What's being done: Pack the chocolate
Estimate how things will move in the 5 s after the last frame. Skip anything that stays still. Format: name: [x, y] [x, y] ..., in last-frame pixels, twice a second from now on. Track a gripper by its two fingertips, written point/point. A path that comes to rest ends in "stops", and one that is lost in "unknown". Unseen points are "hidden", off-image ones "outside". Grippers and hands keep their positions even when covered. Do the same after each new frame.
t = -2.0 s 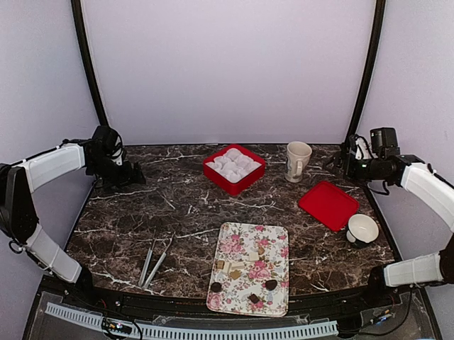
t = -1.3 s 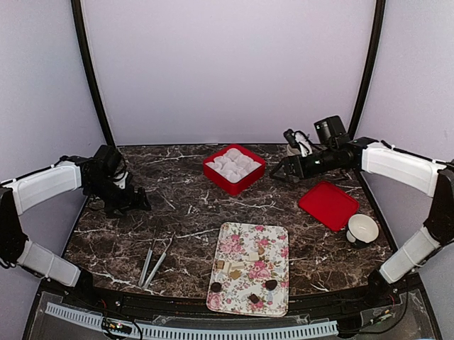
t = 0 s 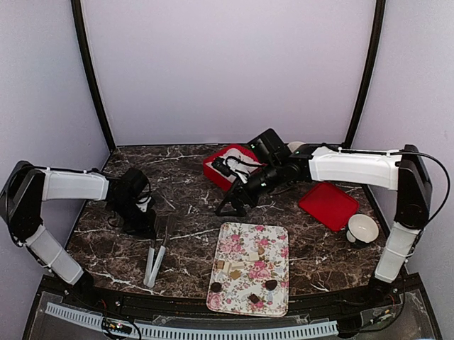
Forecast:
metal tongs with white handles: [158, 252] [186, 216] [213, 235] [223, 236] [226, 231] [233, 207] [233, 190] [231, 181] stops
robot's left gripper: [155, 237]/[155, 237] [189, 201]/[189, 201] [223, 220]/[223, 220] [234, 224]/[234, 224] [236, 219]/[239, 222] [202, 181]/[207, 193] [208, 201]/[205, 208] [217, 203]/[215, 209] [218, 200]/[218, 205] [217, 198]/[216, 207] [218, 193]/[217, 206]
robot's right gripper: [217, 214]/[225, 198] [233, 197]/[237, 186] [254, 209]/[254, 198] [252, 218]/[252, 212] [252, 221]/[252, 221] [266, 199]/[266, 199] [275, 181]/[274, 180] [273, 173]/[272, 173] [271, 169]/[271, 168] [274, 167]/[274, 166] [275, 166]/[275, 165]

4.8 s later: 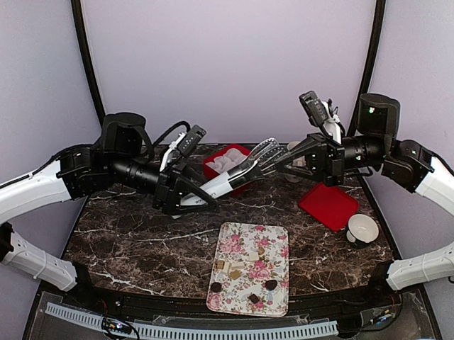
metal tongs with white handles: [231, 178] [231, 179] [223, 181] [211, 188] [196, 207] [201, 240] [204, 286] [209, 290] [216, 287] [210, 228] [208, 175]
square dark chocolate: [254, 298] [254, 298] [254, 298] [254, 298] [254, 298] [254, 298] [254, 298] [254, 298] [254, 293] [247, 222] [237, 163]
robot's left gripper: [217, 194]/[215, 206] [219, 197]/[219, 209] [219, 201]/[219, 207] [200, 204]/[204, 208] [181, 217]/[186, 225] [181, 248]/[184, 261] [188, 282]/[188, 297] [195, 282]/[193, 297] [204, 283]/[203, 293] [198, 244]/[199, 252] [200, 166]/[205, 168]
robot's right gripper: [276, 165]/[275, 165] [275, 166]/[275, 166] [276, 165]/[273, 161] [293, 140]/[302, 137] [297, 176]/[312, 176] [304, 184]/[320, 185] [308, 191]/[323, 193] [309, 194]/[324, 196] [310, 194]/[325, 197] [309, 194]/[324, 197] [305, 190]/[321, 195]

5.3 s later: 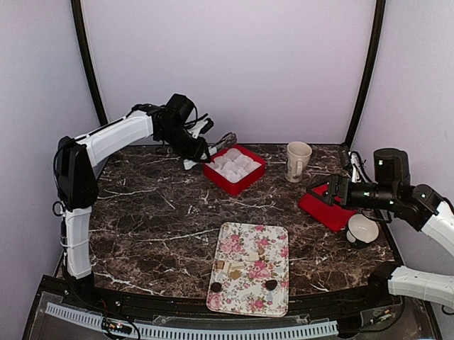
metal tongs with white handles: [211, 151] [224, 164] [232, 169] [234, 168] [234, 166] [225, 158] [212, 151] [217, 227] [226, 277] [232, 282] [237, 285]
square dark chocolate: [231, 140] [243, 155] [250, 162] [252, 166] [253, 170] stops
robot's left gripper: [205, 160]/[211, 162] [220, 177]/[225, 178] [227, 177]/[232, 177] [229, 176]/[234, 176] [229, 175]/[235, 175] [224, 173]/[230, 174] [204, 161]/[210, 164] [196, 241]/[197, 252] [208, 276]/[208, 290] [213, 279]/[214, 292] [220, 283]/[221, 293]
robot's right gripper: [308, 188]/[323, 194] [307, 191]/[323, 198] [305, 192]/[321, 199] [303, 193]/[319, 199] [302, 194]/[318, 200] [302, 194]/[318, 200] [302, 194]/[320, 202] [307, 192]/[323, 199] [311, 194]/[325, 202] [316, 194]/[329, 203] [317, 198]/[330, 207]

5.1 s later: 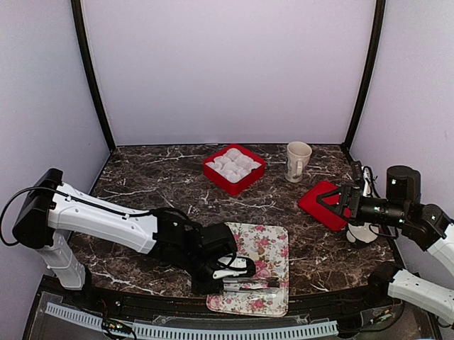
metal tongs with white handles: [238, 285] [228, 242] [223, 209] [223, 191] [223, 174] [224, 177] [224, 174] [222, 170] [205, 172] [180, 206] [175, 248]
rounded dark chocolate: [272, 284] [264, 236] [257, 200] [251, 183] [245, 166] [245, 170] [245, 169] hidden hidden hidden hidden
robot's left gripper: [221, 283]/[221, 293] [220, 264]/[221, 274] [209, 205]/[214, 209] [211, 182]/[217, 183] [216, 183]/[221, 183] [217, 187]/[222, 186] [217, 185]/[223, 184] [217, 182]/[224, 180] [201, 170]/[208, 170] [170, 210]/[177, 215] [160, 258]/[164, 270]
robot's right gripper: [317, 198]/[330, 207] [316, 199]/[329, 208] [311, 199]/[326, 208] [309, 197]/[324, 207] [308, 198]/[323, 208] [308, 198]/[323, 208] [307, 197]/[322, 208] [306, 197]/[321, 207] [303, 200]/[318, 209] [300, 200]/[315, 208] [302, 199]/[315, 206]

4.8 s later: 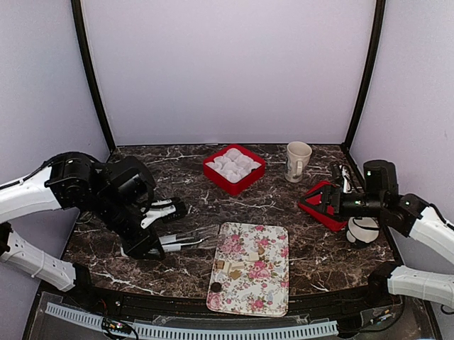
metal tongs with white handles: [174, 242] [176, 263] [179, 283] [181, 285] [187, 279] [198, 208] [206, 177] [209, 177] stops
round dark chocolate: [216, 287] [216, 287] [216, 287] [216, 287] [224, 280] [230, 201] [232, 168] [231, 170] [232, 171] [233, 171] [234, 174]
robot's left gripper: [159, 248]/[164, 258] [163, 277]/[166, 290] [165, 279]/[168, 293] [167, 283]/[169, 295] [175, 279]/[177, 290] [190, 214]/[196, 219] [203, 184]/[209, 185] stops

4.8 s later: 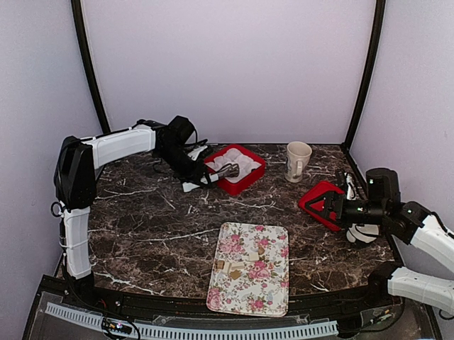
metal tongs with white handles: [211, 178] [211, 177] [198, 169] [198, 214] [207, 248] [217, 258] [219, 256] [210, 217] [207, 172] [215, 156] [223, 164]
round dark chocolate: [233, 171] [235, 181] stops
white chocolate piece: [253, 256] [253, 256] [253, 256] [253, 256] [253, 256] [253, 256] [252, 253] [242, 208] [232, 160] [234, 146] [240, 156]
robot's left gripper: [204, 187]/[210, 187] [204, 186]/[211, 186] [189, 180]/[196, 181] [183, 225]/[189, 231] [194, 254]/[199, 265] [203, 258]/[207, 269] [206, 258]/[209, 267] [197, 225]/[201, 233] [197, 172]/[203, 176] [208, 164]/[214, 166] [215, 173]/[221, 175]
robot's right gripper: [306, 204]/[320, 213] [307, 204]/[321, 212] [305, 184]/[318, 196] [300, 162]/[315, 175] [306, 169]/[318, 182] [307, 168]/[318, 181] [306, 168]/[318, 182] [306, 169]/[318, 182] [306, 167]/[319, 180] [305, 171]/[318, 184] [302, 173]/[316, 186]

